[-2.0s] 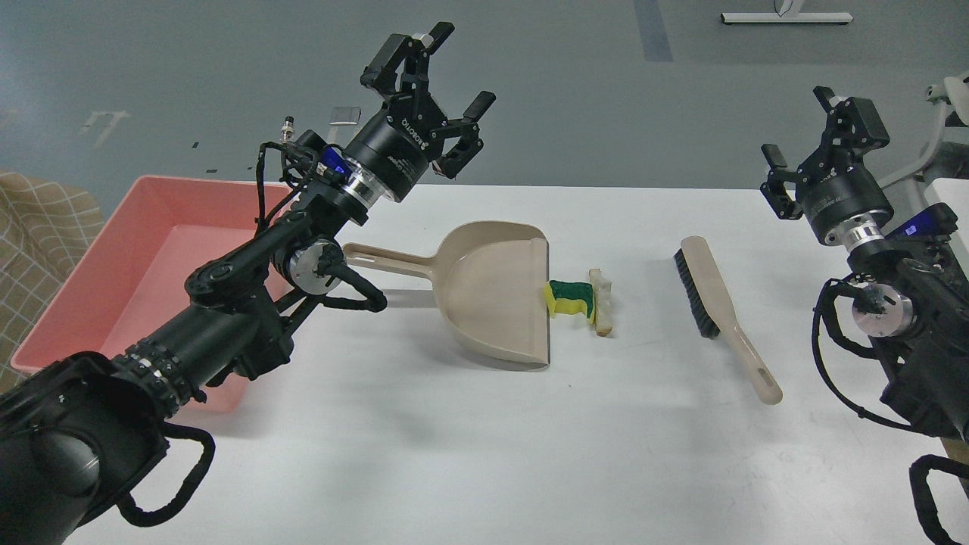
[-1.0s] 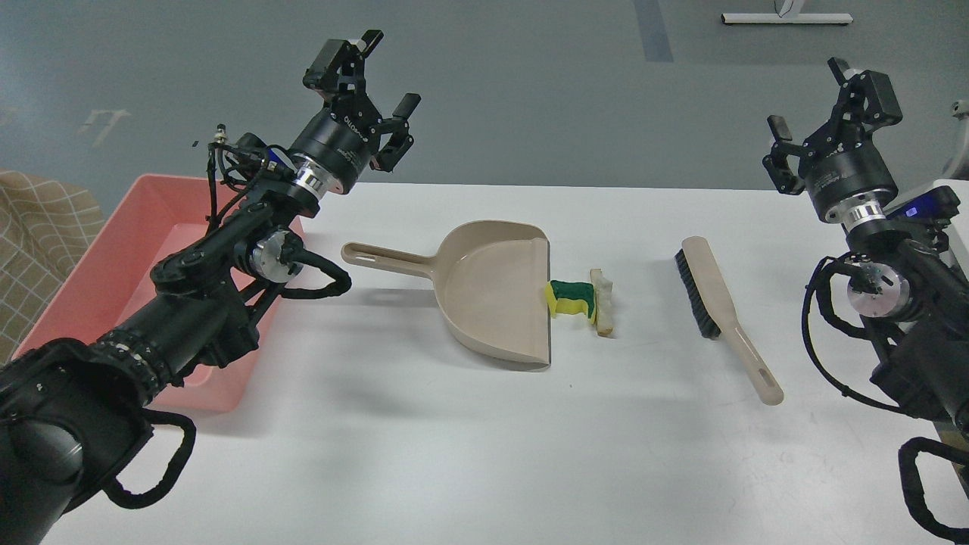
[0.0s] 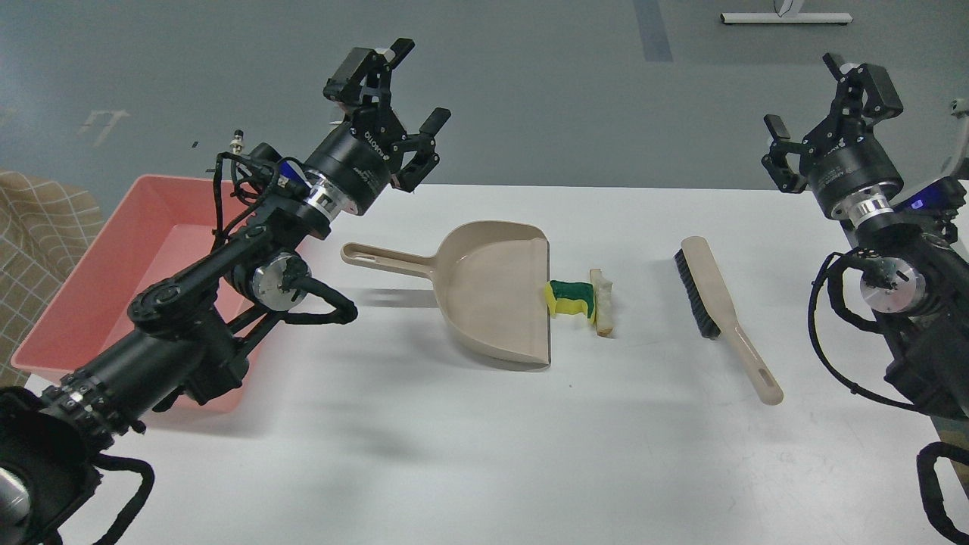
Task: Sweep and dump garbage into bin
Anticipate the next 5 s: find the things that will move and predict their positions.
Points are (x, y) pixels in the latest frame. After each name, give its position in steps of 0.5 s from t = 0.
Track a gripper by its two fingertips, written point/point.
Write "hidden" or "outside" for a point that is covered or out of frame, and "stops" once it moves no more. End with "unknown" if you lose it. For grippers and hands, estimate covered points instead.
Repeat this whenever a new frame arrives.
robot's left gripper: (405, 45)/(441, 109) (400, 21)/(435, 88) (460, 121)/(451, 159) (398, 241)/(373, 259) (396, 277)/(371, 300) (407, 251)/(381, 278) (399, 235)/(385, 253) (394, 239)/(394, 239) (392, 230)/(392, 230) (394, 226)/(394, 226) (403, 220)/(403, 220)
robot's right gripper: (834, 56)/(775, 113) (842, 62)/(786, 118) (839, 62)/(782, 118) (838, 65)/(781, 120) (841, 64)/(785, 120) (841, 74)/(786, 129) (840, 74)/(784, 128) (856, 73)/(799, 128) (817, 147)/(815, 200) (791, 269)/(827, 295) (762, 332)/(809, 346)

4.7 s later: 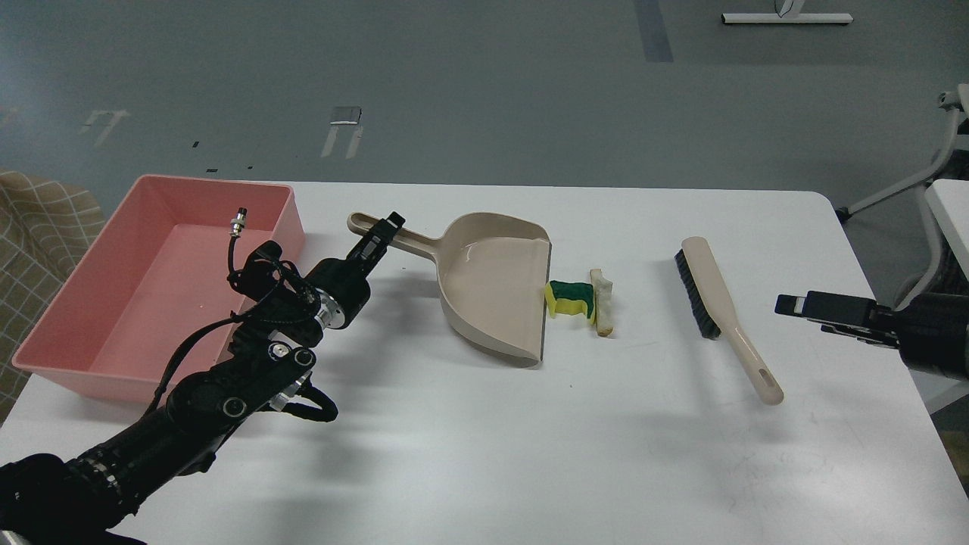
beige dustpan: (480, 277) (483, 276) (486, 276) (488, 276) (488, 276) (489, 276) (488, 277) (481, 267) (448, 214) (311, 135) (122, 143)
beige hand brush: (719, 307) (719, 307) (719, 307) (717, 308) (711, 306) (692, 289) (614, 266) (592, 249) (728, 255) (726, 281) (708, 288)
yellow-green sponge: (569, 298) (572, 298) (574, 297) (575, 297) (575, 297) (567, 297) (523, 298) (485, 286) (457, 231) (317, 161) (162, 184)
piece of bread: (601, 303) (602, 303) (603, 303) (604, 303) (604, 303) (596, 300) (548, 287) (506, 265) (474, 208) (341, 130) (197, 152)
robot's left gripper: (396, 224)/(396, 224) (404, 220)/(404, 220) (405, 219)/(405, 219) (406, 221)/(406, 221) (407, 220)/(407, 220) (407, 220)/(407, 220) (404, 228)/(404, 228) (400, 233)/(400, 233) (355, 200)/(355, 200) (150, 87)/(150, 87) outside
robot's right gripper: (780, 306)/(822, 325) (747, 342)/(793, 354) (731, 362)/(755, 367) (734, 374)/(751, 377) (744, 372)/(744, 372) (702, 368)/(702, 368) (599, 362)/(599, 362) (600, 304)/(600, 304) (748, 321)/(748, 321) (743, 346)/(743, 346) (725, 353)/(725, 353)

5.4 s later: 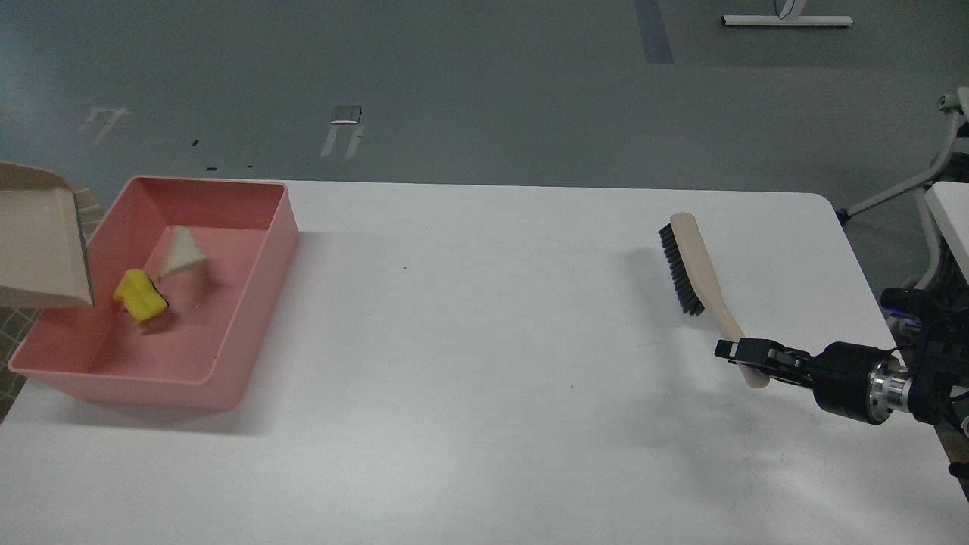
beige dustpan: (0, 230) (9, 106) (158, 16) (394, 88) (458, 231) (471, 278) (469, 287) stops
beige hand brush: (704, 288) (700, 286) (690, 282) (687, 280) (680, 282) (681, 285) (700, 302) (697, 307) stops
piece of bread: (182, 254) (204, 298) stops
robot's left gripper: outside outside outside (283, 33)/(283, 33) (365, 170)/(365, 170) (386, 207)/(377, 230) (394, 218)/(379, 254) (401, 253)/(384, 287) (359, 271)/(345, 305) (278, 62)/(289, 115) outside/(363, 12)
robot's right gripper: (723, 353)/(723, 353) (720, 353)/(720, 353) (708, 347)/(708, 347) (706, 346)/(706, 346) (699, 348)/(699, 348) (700, 350)/(700, 350) (711, 363)/(720, 371) (707, 354)/(731, 375) (737, 329)/(769, 359) (881, 66)/(867, 126) outside/(798, 8)

